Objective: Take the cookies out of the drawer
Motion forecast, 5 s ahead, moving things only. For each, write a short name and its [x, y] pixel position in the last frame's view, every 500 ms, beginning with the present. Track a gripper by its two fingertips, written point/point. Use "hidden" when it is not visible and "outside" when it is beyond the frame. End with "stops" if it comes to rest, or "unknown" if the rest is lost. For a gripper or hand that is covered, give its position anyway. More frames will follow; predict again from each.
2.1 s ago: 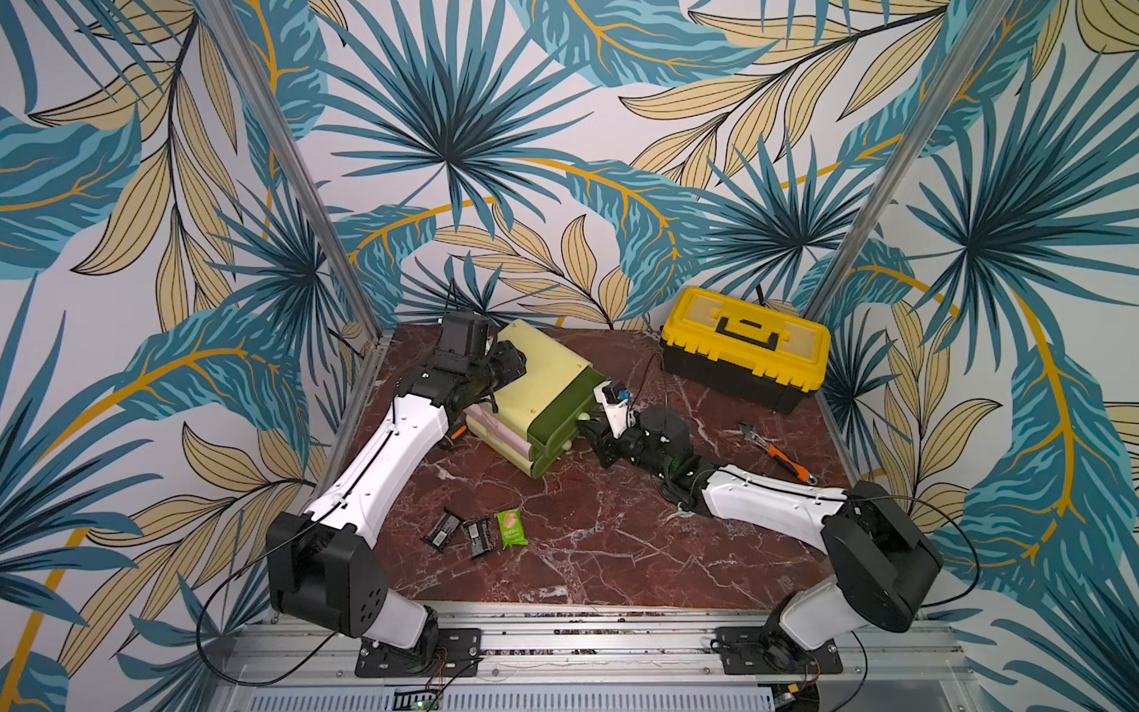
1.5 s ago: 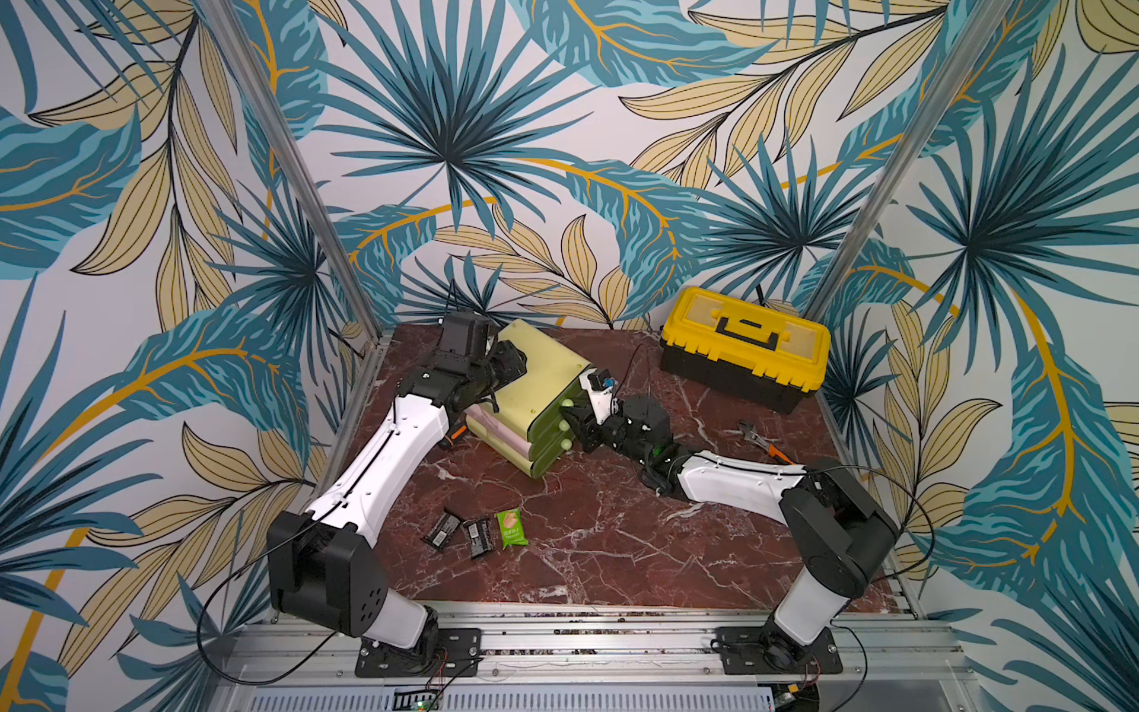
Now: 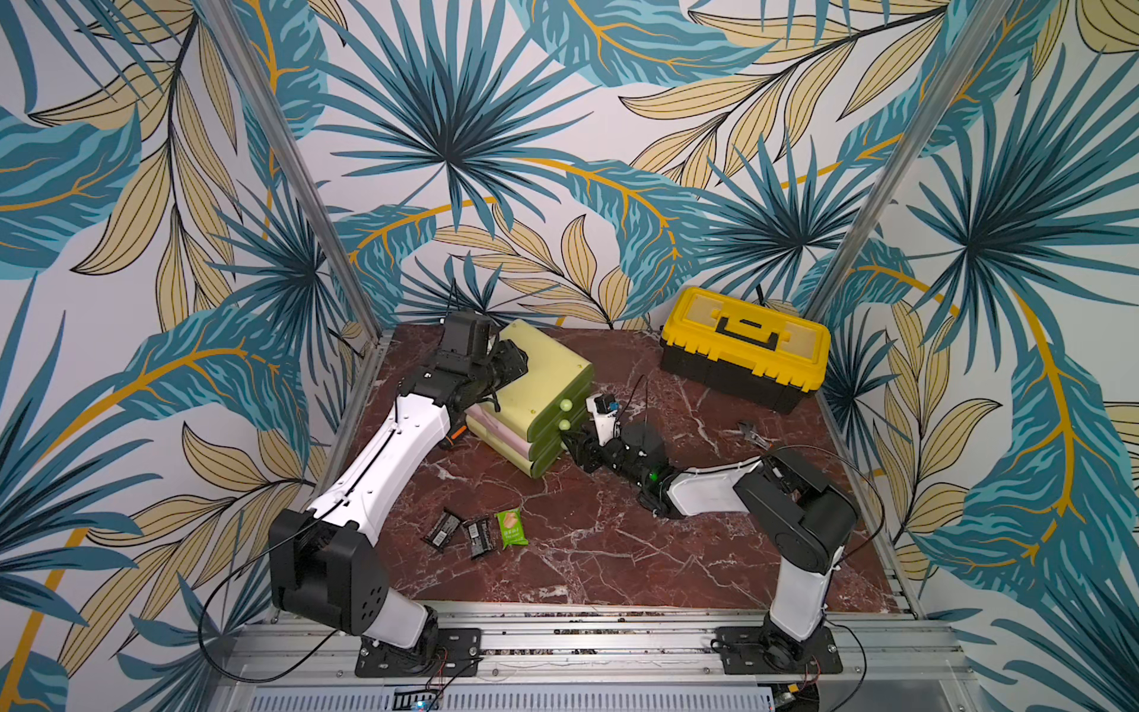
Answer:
green drawer with round knob: [536, 408] [536, 408] [536, 408] [536, 408] [538, 409] [548, 416] [562, 426] [572, 435] [578, 441] stops
white and orange cookie packet: hidden hidden hidden hidden hidden hidden [586, 434] [593, 441] [602, 450] stops
black cookie packet: hidden hidden hidden hidden hidden [543, 449] [552, 457] [561, 465] [568, 473] stops
robot's right gripper: [562, 433]/[578, 423] [556, 430]/[570, 420] [557, 430]/[567, 422] [557, 430]/[568, 421] [560, 429]/[567, 423] [572, 438]/[579, 432] [585, 448]/[592, 442] [599, 464]/[606, 458] [605, 473]/[612, 467] [604, 477]/[616, 465] [612, 459]/[632, 445]

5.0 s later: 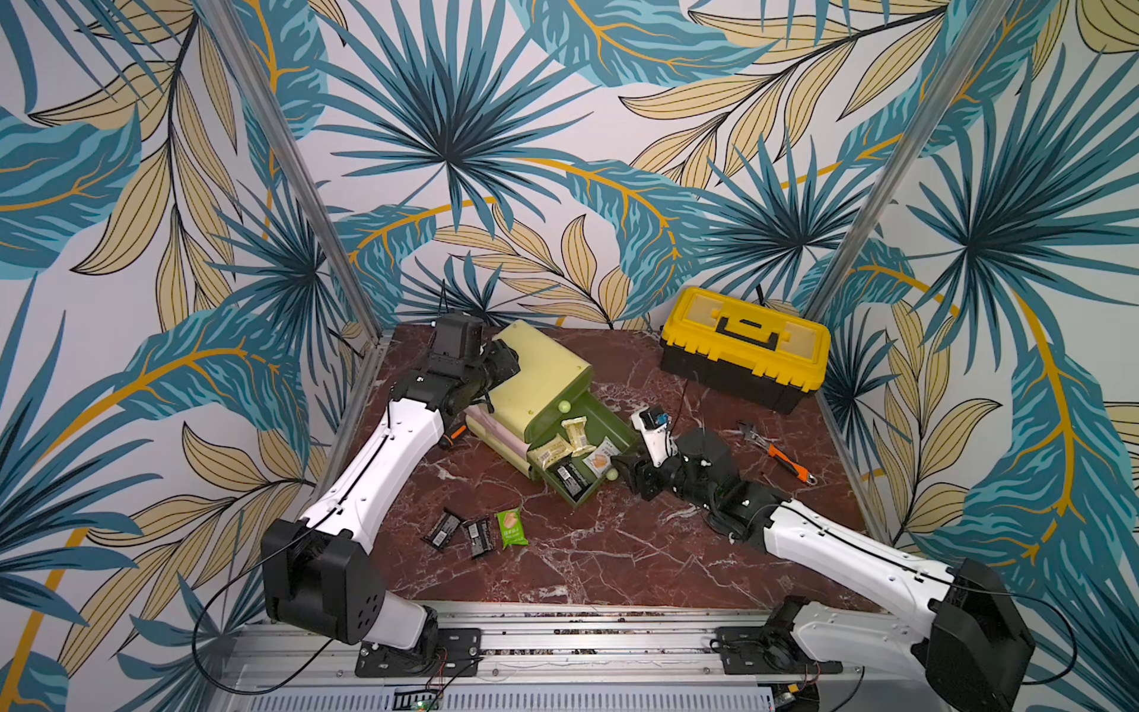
pale yellow cookie packet: [575, 433] [575, 433] [575, 433] [575, 433] hidden hidden [594, 415] [633, 428] [675, 472] [682, 498] [678, 500]
robot's right gripper: [612, 459]/[632, 445] [585, 443]/[611, 436] [570, 441]/[596, 435] [567, 434]/[591, 428] [570, 437]/[590, 433] [573, 436]/[586, 433] [579, 421]/[592, 418] [626, 427]/[641, 425] [666, 479]/[681, 477] [671, 498]/[685, 497] [667, 503]/[689, 501]

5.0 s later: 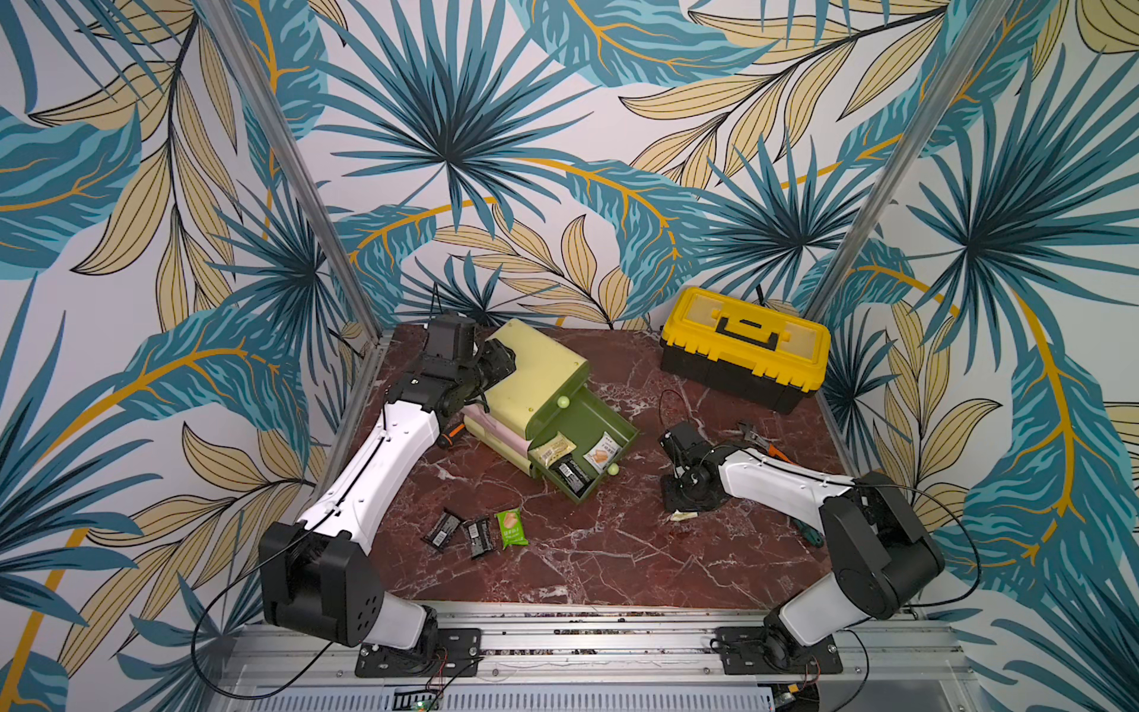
robot's left gripper: [493, 368]/[512, 355] [493, 368]/[512, 354] [493, 367]/[510, 353] [464, 371]/[480, 353] [431, 417]/[445, 395] [426, 426]/[438, 403] stops
robot's right gripper: [667, 503]/[689, 501] [657, 453]/[683, 448] [599, 454]/[607, 426] [569, 468]/[564, 439] [565, 466]/[558, 438] [557, 463]/[552, 435] [552, 460]/[547, 433] [549, 458]/[545, 438] [549, 456]/[546, 440] [554, 454]/[552, 439] [563, 452]/[562, 437]

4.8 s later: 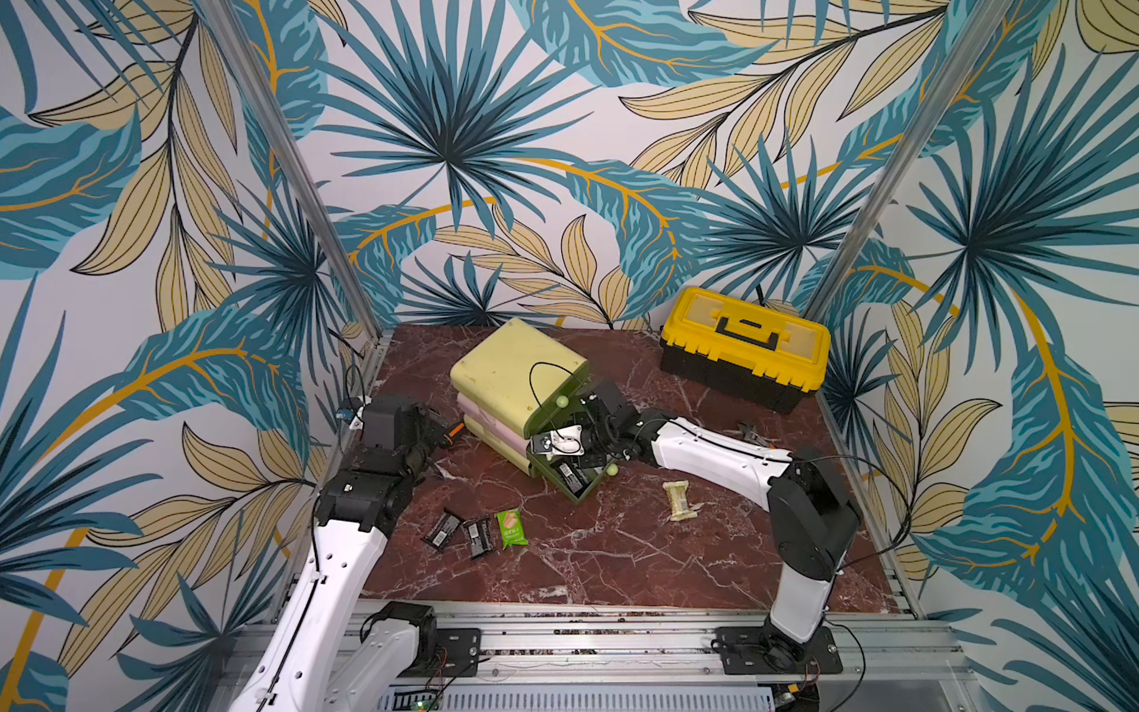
robot's left gripper: [421, 433]/[433, 410] [421, 433]/[434, 410] [423, 433]/[436, 410] [428, 429]/[441, 408] [431, 427]/[445, 406] [432, 426]/[445, 405] [433, 426]/[447, 405] [434, 425]/[448, 405] [449, 411]/[464, 394] [455, 412]/[470, 395] [457, 404]/[473, 388]
robot's right gripper: [560, 452]/[558, 436] [563, 450]/[562, 438] [572, 453]/[572, 441] [597, 436]/[601, 427] [648, 452]/[655, 448] [654, 503]/[662, 500] [653, 502]/[660, 500] [652, 490]/[670, 486] [633, 426]/[652, 424] [598, 408]/[617, 419] [590, 426]/[612, 443]

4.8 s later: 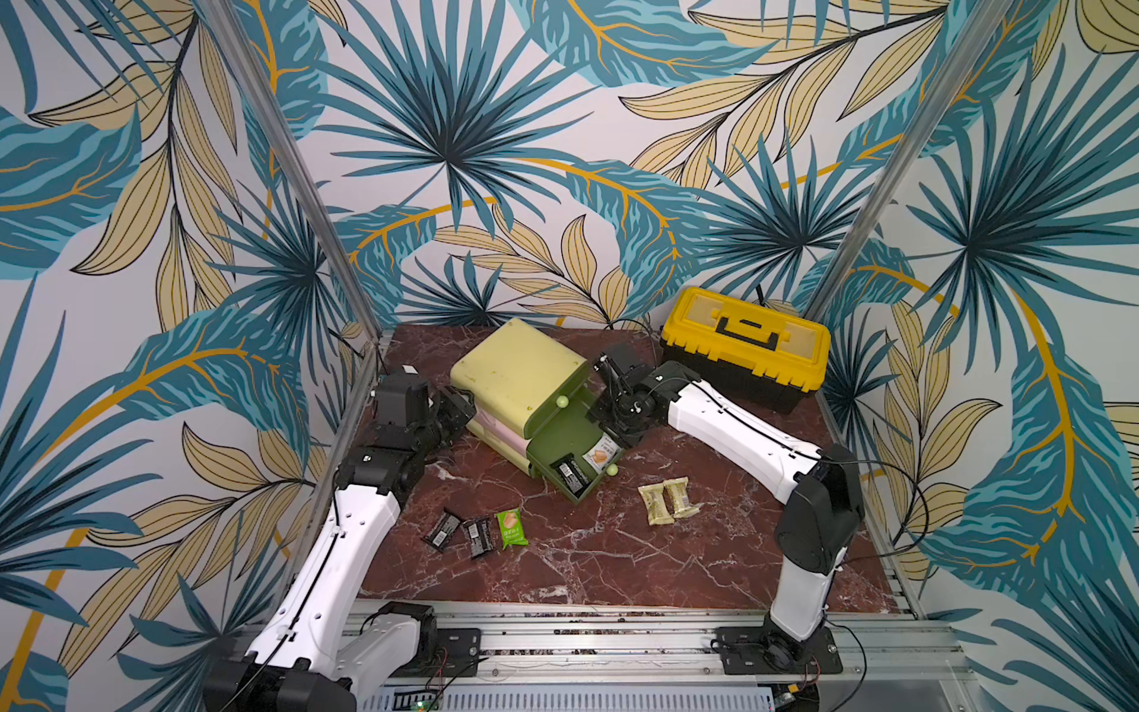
robot's right gripper: [593, 419]/[613, 434] [589, 434]/[611, 452] [589, 435]/[610, 452] [589, 438]/[608, 453] [575, 424]/[592, 436] [594, 428]/[619, 438] [588, 428]/[618, 437] [580, 433]/[605, 440] [572, 430]/[598, 434] [574, 449]/[602, 441] [578, 448]/[601, 441]

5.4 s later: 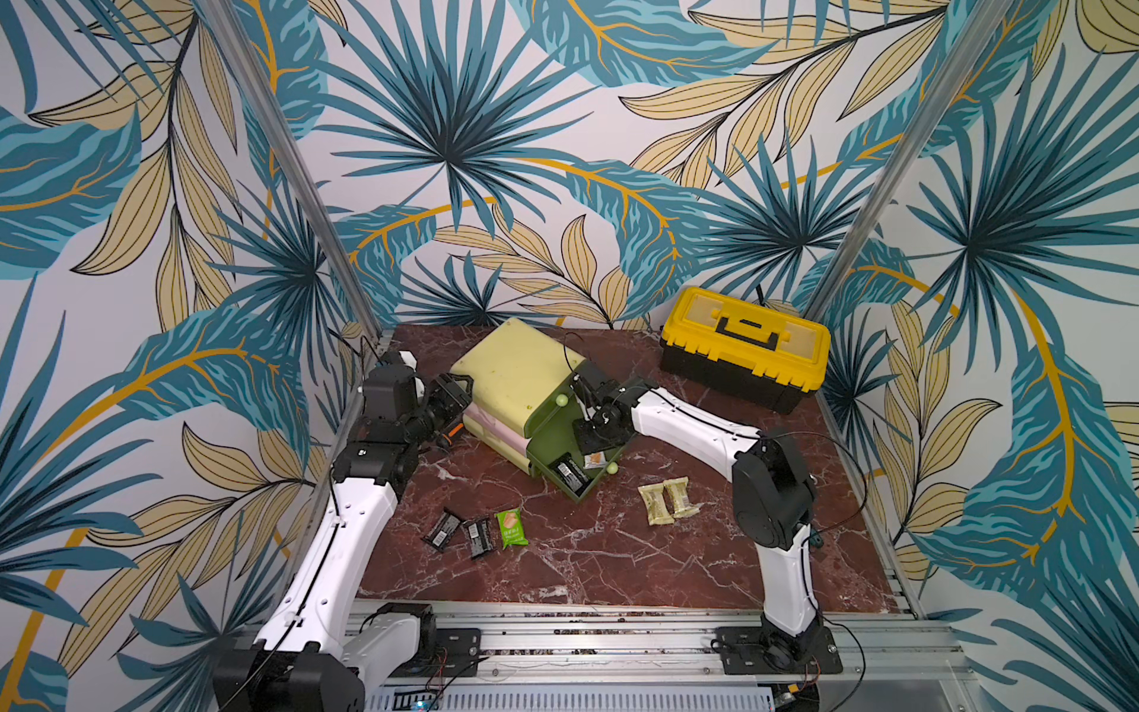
white and orange cookie packet: [593, 454] [600, 447] [617, 431] [650, 445] [690, 474] [708, 490] stops
robot's left gripper: [454, 395]/[469, 379] [454, 393]/[469, 377] [454, 394]/[469, 378] [456, 395]/[471, 379] [458, 397]/[473, 381] [463, 399]/[478, 383] [466, 386]/[478, 371] [471, 384]/[483, 368] [477, 383]/[490, 366] [466, 394]/[483, 374] [467, 394]/[483, 376]
robot's right gripper: [580, 446]/[598, 441] [581, 441]/[597, 437] [590, 414]/[607, 412] [659, 445]/[676, 442] [693, 469]/[710, 466] [696, 484]/[718, 479] [666, 430]/[694, 423] [574, 451]/[598, 435] [561, 469]/[582, 453] stops

